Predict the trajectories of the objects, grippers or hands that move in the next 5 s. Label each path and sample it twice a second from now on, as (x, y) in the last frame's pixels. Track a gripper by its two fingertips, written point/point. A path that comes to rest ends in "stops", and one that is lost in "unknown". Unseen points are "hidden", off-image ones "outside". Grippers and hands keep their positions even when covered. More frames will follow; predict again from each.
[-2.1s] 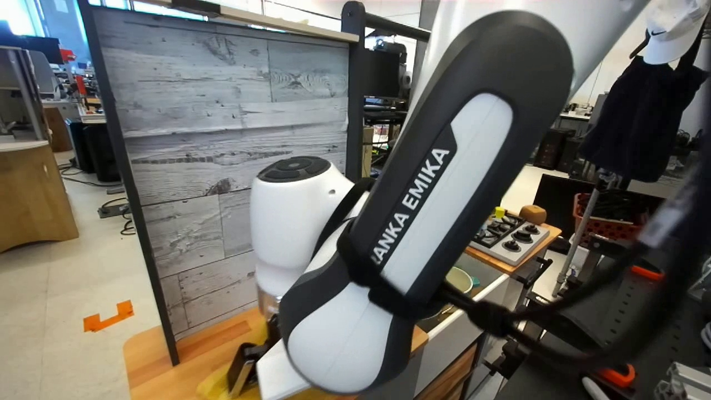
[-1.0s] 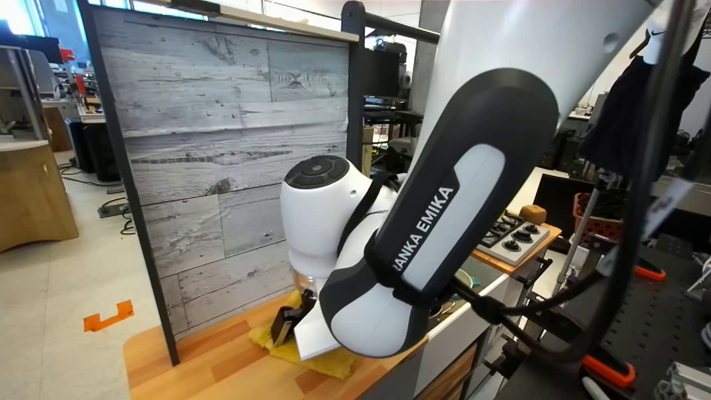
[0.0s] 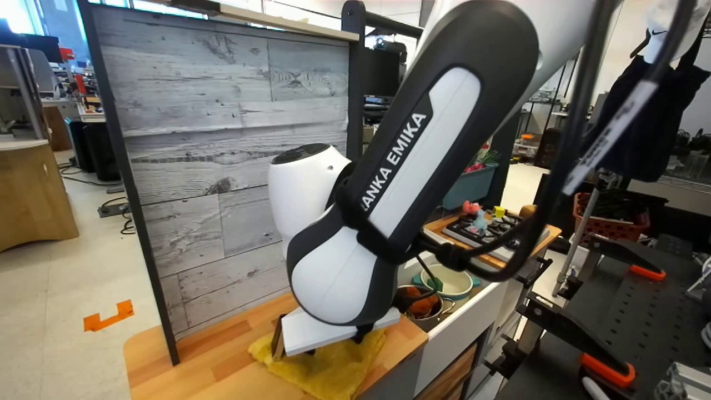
yellow cloth: (319, 348) (307, 363) (296, 377) (287, 385) (280, 387) (273, 390) (297, 358) (314, 336) hidden (287, 363) (263, 385)
gripper: (360, 344)/(310, 362) (335, 381)/outside outside (317, 380)/outside (352, 333)/(304, 352) (302, 386)/outside (314, 360)/(256, 381) (351, 330)/(303, 347) (290, 395)/outside (354, 325)/(308, 347) (339, 332)/(294, 362)

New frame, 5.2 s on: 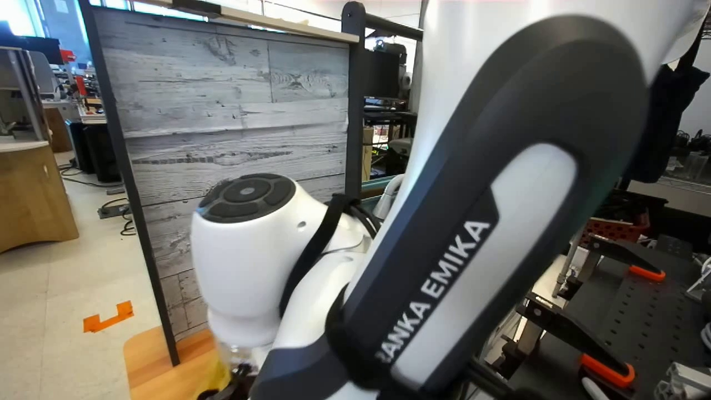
yellow cloth: (253, 393) (301, 381) (299, 373) (293, 366) (293, 356) (311, 342) (252, 389) (303, 342) (267, 364) (276, 356) (288, 345)
gripper: (298, 379)/outside (336, 378)/outside (390, 345)/(345, 368) outside (345, 335)/(296, 353) (343, 337)/(295, 354) (272, 389)/outside (344, 315)/(296, 336) (304, 328)/(251, 363) (314, 337)/(263, 371) (337, 328)/(292, 350)

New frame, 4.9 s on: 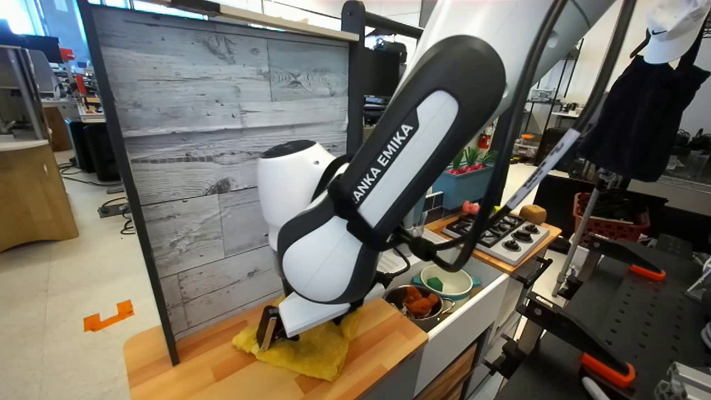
yellow cloth: (299, 337) (263, 366) (273, 369) stops
gripper: (340, 327)/(295, 350) (309, 356)/(258, 387) (307, 357)/(248, 387) (350, 278)/(294, 290) (390, 242)/(344, 247) (414, 243)/(374, 250) (439, 261)/(405, 270) (431, 278)/(406, 286) (435, 286)/(403, 297) (444, 254)/(415, 267) (464, 211)/(435, 220)

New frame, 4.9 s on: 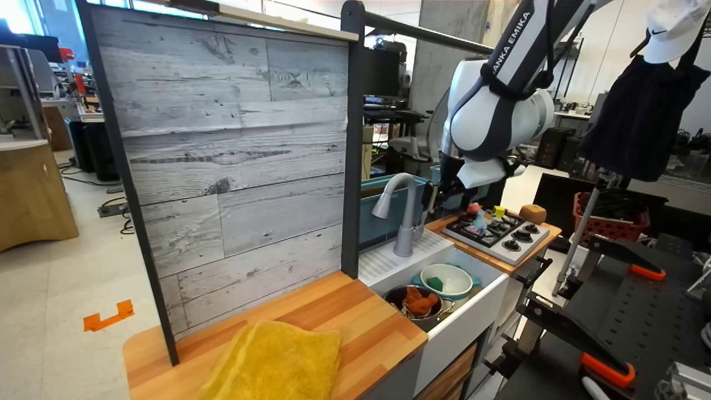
light blue plush toy: (478, 222) (478, 222) (478, 222) (478, 222) (477, 222) (474, 215) (467, 226) (455, 258) (447, 286) stops
gripper: (463, 210)/(434, 219) (464, 215)/(435, 225) (488, 194)/(461, 201) (495, 212)/(471, 220) (482, 221)/(472, 224) (479, 215)/(476, 216) (461, 216)/(459, 216) (457, 255)/(452, 257) (466, 234)/(447, 238) (493, 197)/(467, 201) (493, 198)/(467, 202)

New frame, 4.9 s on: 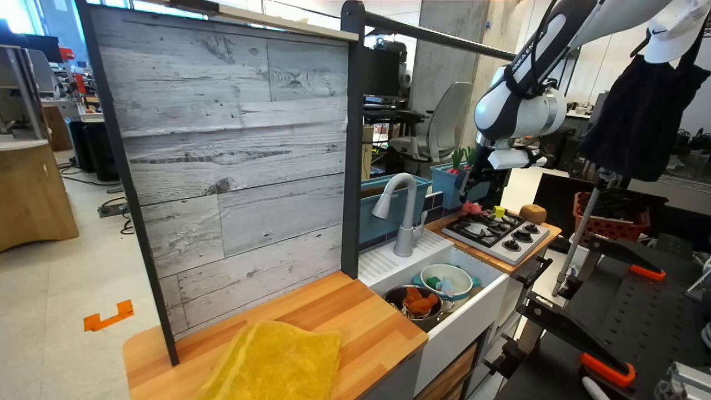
pink plush toy: (472, 209) (472, 209) (472, 209) (473, 208) (474, 207) (473, 214) (471, 230) (466, 246) (456, 264) (447, 281) (447, 281)
gripper: (490, 199)/(464, 203) (506, 188)/(480, 191) (493, 202)/(469, 205) (480, 208)/(465, 210) (476, 207)/(472, 208) (473, 200)/(471, 201) (466, 209)/(464, 209) (468, 244)/(466, 244) (468, 240)/(455, 244) (503, 195)/(478, 199) (512, 204)/(484, 207)

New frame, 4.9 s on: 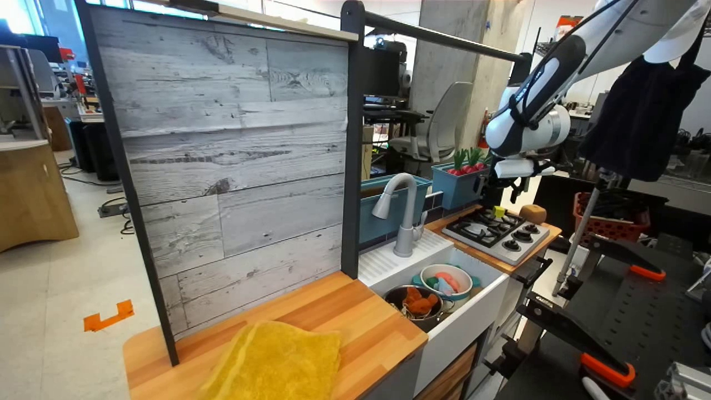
small yellow cup: (499, 212) (499, 212) (499, 212) (499, 212) (499, 212) (498, 211) (497, 209) (484, 214) (469, 225) (454, 269) (457, 291)
gripper: (512, 203)/(484, 205) (510, 202)/(482, 204) (518, 203)/(491, 204) (510, 206)/(493, 206) (509, 210)/(489, 210) (502, 211)/(492, 211) (501, 210)/(492, 211) (494, 196)/(486, 197) (472, 225)/(465, 226) (456, 266)/(448, 269) (467, 249)/(450, 259)

